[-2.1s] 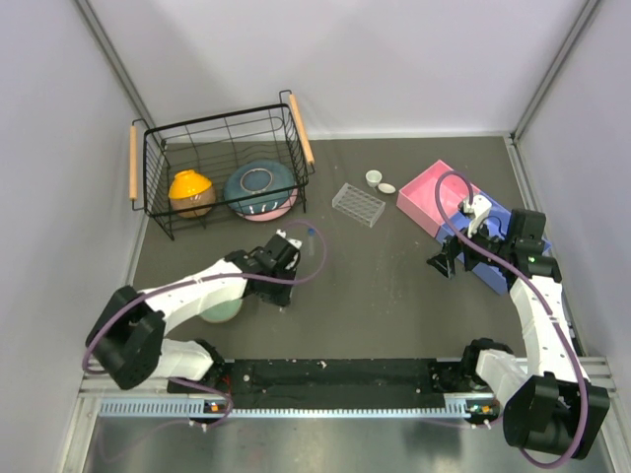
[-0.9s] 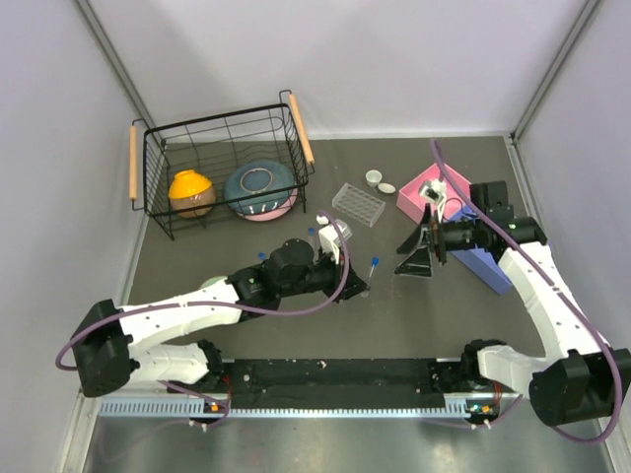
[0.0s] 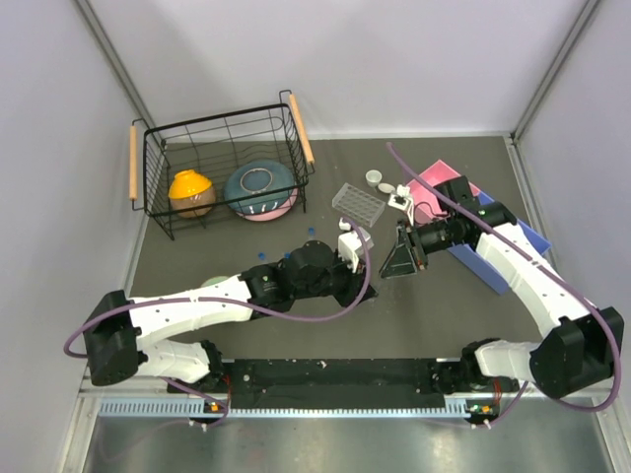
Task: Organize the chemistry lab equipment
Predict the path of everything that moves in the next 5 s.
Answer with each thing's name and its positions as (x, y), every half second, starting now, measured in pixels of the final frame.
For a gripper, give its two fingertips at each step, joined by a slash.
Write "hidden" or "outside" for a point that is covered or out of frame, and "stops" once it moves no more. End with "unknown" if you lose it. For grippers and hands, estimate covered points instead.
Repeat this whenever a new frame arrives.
blue-capped test tube: (380, 281) (379, 271) (373, 198) (365, 175) (360, 176) (359, 181) (358, 186) stops
robot's left gripper: (375, 289)/(377, 291) (354, 273)/(377, 292) (277, 246)/(308, 254) (259, 255)/(290, 260) (257, 255)/(289, 260) (257, 257)/(289, 261) (259, 257)/(290, 262) (264, 270)/(294, 271) (263, 273)/(294, 268) (253, 272)/(285, 267) (249, 273)/(281, 266)
robot's right gripper: (379, 276)/(379, 274) (376, 265)/(376, 264) (372, 198)/(373, 197) (363, 168)/(364, 167) (357, 172)/(358, 171) (355, 179)/(356, 178) (351, 186)/(360, 177) (357, 180)/(376, 159) (388, 241)/(407, 214) (410, 270)/(431, 248) (413, 266)/(434, 242)

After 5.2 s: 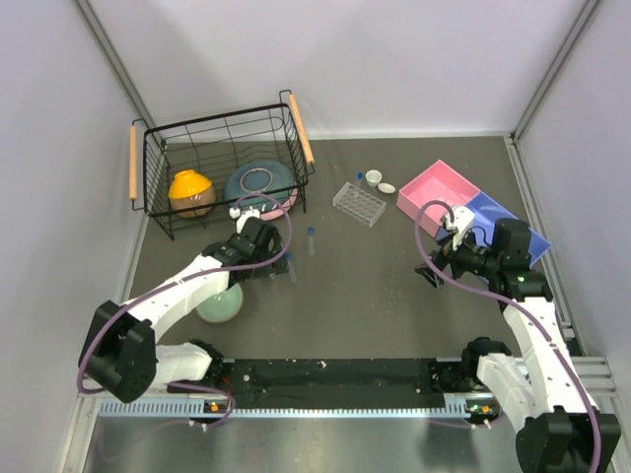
blue-capped test tube: (291, 268) (291, 268) (291, 268) (291, 268) (291, 268) (291, 268) (291, 269) (291, 271) (327, 276) (357, 277) (367, 270)
robot's left gripper: (248, 273)/(280, 266) (252, 268)/(283, 260) (260, 265)/(290, 259) (272, 266)/(296, 261) (278, 264)/(293, 261) (284, 264)/(296, 262) (288, 267)/(292, 267) (291, 269)/(293, 269) (318, 282)/(320, 283) (368, 268)/(369, 270) (383, 269)/(385, 271)
robot's right gripper: (416, 267)/(438, 242) (433, 264)/(457, 242) (436, 264)/(460, 241) (435, 264)/(459, 241) (435, 264)/(458, 241) (434, 264)/(458, 241) (434, 265)/(457, 242) (431, 268)/(454, 244) (414, 268)/(427, 242) (387, 261)/(394, 245) (380, 262)/(383, 255)

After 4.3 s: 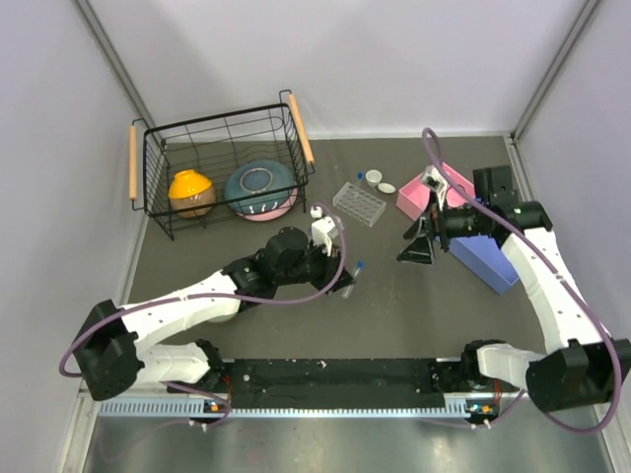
blue-capped test tube: (353, 280) (363, 273) (372, 266) (382, 258) (380, 193) (369, 180) (366, 178) (364, 179) (364, 183) (363, 187) (363, 191)
robot's left gripper: (352, 278)/(354, 279) (379, 270)/(381, 272) (381, 268)/(383, 270) (358, 262)/(379, 278) (280, 255)/(310, 262) (259, 260)/(289, 263) (258, 261)/(289, 264) (258, 262)/(288, 264) (257, 263)/(288, 266) stops
robot's right gripper: (395, 258)/(403, 237) (384, 262)/(388, 251) (381, 259)/(381, 259) (382, 251)/(382, 250) (375, 189)/(375, 189) (365, 175)/(366, 175) (363, 172)/(363, 172) (361, 175)/(361, 175) (359, 176)/(360, 176) (358, 186)/(363, 182) (362, 186)/(380, 168)

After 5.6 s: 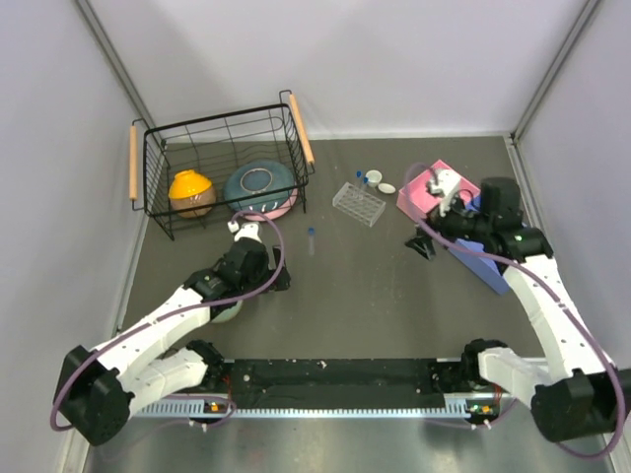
blue-capped test tube: hidden hidden hidden hidden (267, 266) (267, 266) (268, 266) (308, 262) (332, 274) (355, 284) (367, 287)
robot's left gripper: (256, 281)/(287, 277) (248, 282)/(280, 275) (249, 282)/(281, 275) (251, 280)/(282, 273) (259, 274)/(281, 269) (266, 273)/(273, 272) (278, 275)/(278, 275) (304, 275)/(304, 275) (328, 287)/(328, 287) (349, 294)/(349, 294) (363, 297)/(363, 297)
robot's right gripper: (405, 241)/(426, 215) (420, 253)/(444, 238) (429, 249)/(457, 232) (430, 250)/(458, 232) (430, 251)/(458, 233) (430, 251)/(458, 233) (430, 251)/(458, 233) (428, 253)/(454, 235) (414, 259)/(430, 238) (387, 277)/(391, 252) (370, 284)/(372, 269)

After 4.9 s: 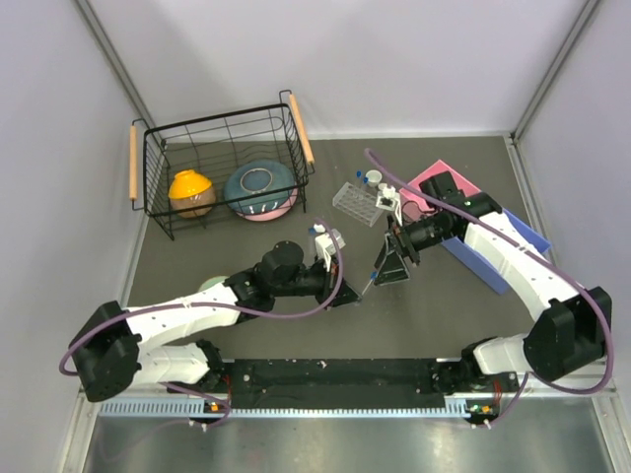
blue-capped test tube: (367, 287) (367, 287) (361, 271) (374, 197) (373, 186) (370, 186) (369, 186) (368, 189) (367, 193) stops
robot's left gripper: (361, 297)/(361, 297) (363, 295)/(363, 295) (336, 273)/(353, 285) (275, 273)/(303, 278) (267, 274)/(296, 277) (265, 274)/(294, 276) (264, 273)/(293, 275) (264, 273)/(293, 275) (271, 278)/(301, 280) (278, 277)/(309, 278) (281, 268)/(313, 270)
robot's right gripper: (372, 284)/(375, 267) (366, 281)/(367, 279) (363, 262)/(364, 261) (373, 192)/(374, 191) (372, 179)/(373, 178) (366, 182)/(368, 181) (368, 183)/(369, 182) (361, 191)/(369, 184) (368, 202)/(381, 189) (399, 244)/(419, 220) (425, 242)/(449, 227)

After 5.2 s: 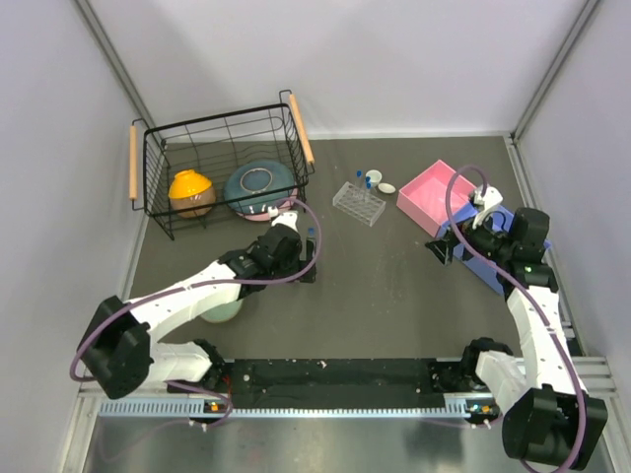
robot's left gripper: (282, 268)/(313, 270) (284, 269)/(315, 271) (285, 267)/(316, 268) (286, 266)/(317, 267) (286, 265)/(317, 266) (289, 263)/(320, 264) (290, 264)/(320, 265) (295, 257)/(324, 258) (304, 250)/(319, 251) (310, 249)/(315, 250) (311, 257)/(314, 257)

